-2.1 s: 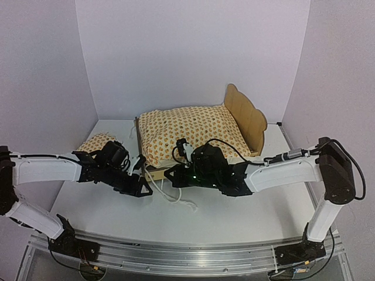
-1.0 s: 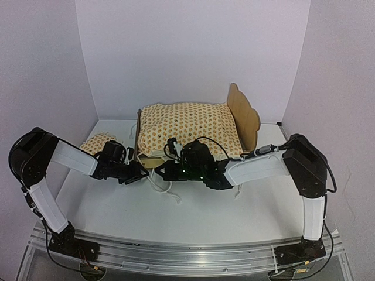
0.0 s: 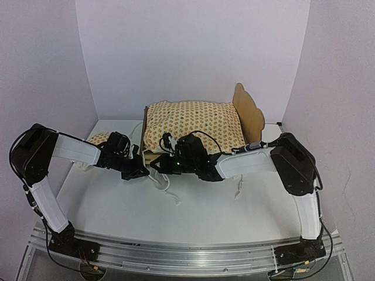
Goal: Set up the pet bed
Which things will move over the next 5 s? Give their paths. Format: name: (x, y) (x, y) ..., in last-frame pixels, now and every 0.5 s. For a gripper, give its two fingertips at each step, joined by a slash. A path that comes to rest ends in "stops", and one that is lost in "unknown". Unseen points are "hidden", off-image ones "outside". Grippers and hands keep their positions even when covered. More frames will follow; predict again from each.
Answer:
robot's left gripper: (148, 174)/(148, 174) (145, 168)/(145, 168) (146, 167)/(146, 167) (147, 165)/(147, 165) (148, 166)/(148, 166) (147, 168)/(152, 167) (148, 169)/(146, 178) (157, 170)/(153, 179) (158, 171)/(154, 179) (157, 174)/(154, 179) (152, 179)/(152, 179)
robot's right gripper: (152, 165)/(152, 165) (145, 167)/(145, 167) (143, 180)/(151, 180) (148, 167)/(156, 168) (142, 171)/(151, 171) (151, 175)/(151, 175) (156, 171)/(156, 171) (161, 174)/(162, 174) (165, 178)/(165, 178) (164, 175)/(164, 175) (163, 173)/(173, 174)

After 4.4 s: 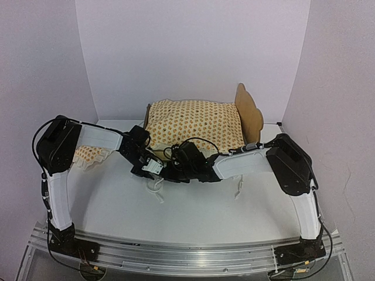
robot's left gripper: (157, 172)/(153, 180) (155, 178)/(155, 178) (153, 179)/(153, 179) (153, 176)/(153, 176) (153, 176)/(153, 176) (146, 163)/(146, 163) (113, 136)/(113, 136) (95, 116)/(95, 116) (92, 113)/(92, 113) (104, 132)/(104, 132) (131, 164)/(128, 179)
robot's right gripper: (164, 175)/(164, 175) (163, 175)/(167, 176) (159, 188)/(170, 185) (151, 206)/(160, 201) (153, 202)/(160, 199) (170, 200)/(170, 199) (198, 193)/(198, 193) (208, 189)/(208, 189) (214, 186)/(214, 186) (201, 188)/(201, 188) (180, 185)/(198, 178)

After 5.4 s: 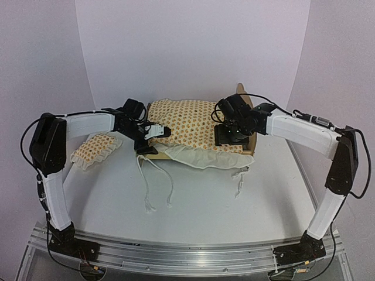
robot's left gripper: (157, 138)/(157, 154) (163, 144)/(163, 154) (161, 143)/(161, 143) (150, 129)/(150, 129) (138, 168)/(138, 168) (133, 160)/(133, 160) (133, 158)/(133, 158) (130, 152)/(130, 152) (129, 161)/(129, 161) (130, 156)/(129, 167) (108, 138)/(113, 154)
robot's right gripper: (215, 141)/(233, 140) (227, 149)/(242, 149) (227, 149)/(242, 149) (228, 147)/(242, 147) (228, 144)/(243, 144) (231, 148)/(248, 148) (229, 159)/(240, 160) (248, 158)/(248, 158) (248, 156)/(248, 156) (245, 158)/(254, 159) (243, 141)/(257, 146)

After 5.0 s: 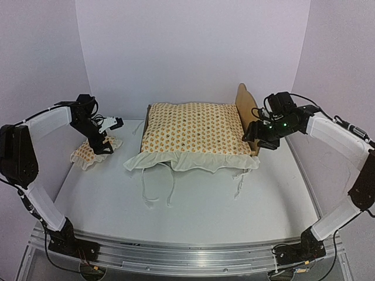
small patterned ruffled pillow: (96, 150) (96, 150) (96, 150) (96, 150) (96, 150) (96, 150) (100, 145) (105, 138) (113, 131) (118, 130) (124, 130)
robot's left gripper: (107, 137)/(113, 153) (123, 146)/(130, 159) (132, 162)/(137, 169) (138, 158)/(138, 158) (133, 168)/(133, 168) (114, 152)/(120, 166) (91, 129)/(104, 139) (98, 148)/(99, 148) (120, 126)/(120, 126) (135, 133)/(135, 133) (137, 132)/(137, 132)
robot's right gripper: (242, 140)/(257, 145) (195, 151)/(212, 155) (179, 165)/(186, 168) (190, 158)/(190, 158) (191, 163)/(192, 163) (185, 167)/(198, 170) (182, 150)/(194, 152) (180, 151)/(193, 152) (169, 103)/(186, 106) (146, 156)/(159, 138) (136, 140)/(152, 118)

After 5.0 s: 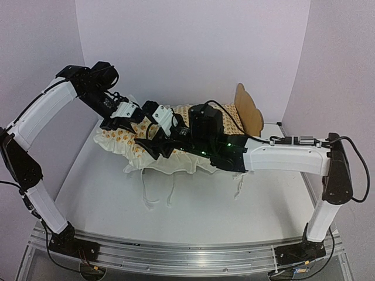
small patterned ruffled pillow: (124, 130) (126, 130) (201, 110) (226, 109) (230, 116) (228, 120) (226, 124) (226, 124) (222, 124) (222, 127) (223, 131)
robot's left gripper: (137, 132)/(137, 132) (140, 125)/(137, 131) (136, 72)/(142, 95) (133, 112)/(140, 129) (134, 118)/(142, 132) (132, 122)/(143, 132) (129, 131)/(143, 135) (136, 146)/(146, 149) (131, 141)/(141, 146) (127, 136)/(138, 143) (125, 124)/(138, 130)
robot's right gripper: (136, 140)/(152, 118) (145, 127)/(146, 127) (209, 105)/(210, 105) (231, 105)/(231, 105) (237, 118)/(238, 118) (214, 117)/(233, 119) (239, 113)/(262, 113) (253, 128)/(272, 129) (253, 131)/(255, 131) (253, 136)/(265, 138) (232, 81)/(249, 83)

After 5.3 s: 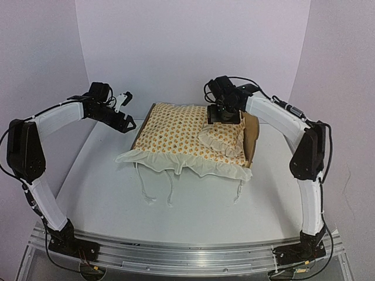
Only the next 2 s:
small patterned ruffled pillow: (223, 133) (226, 125) (228, 117) (228, 121) (227, 126)
robot's right gripper: (212, 119)/(230, 119) (224, 129)/(228, 130) (229, 117)/(229, 117) (233, 113)/(234, 113) (222, 111)/(239, 109)

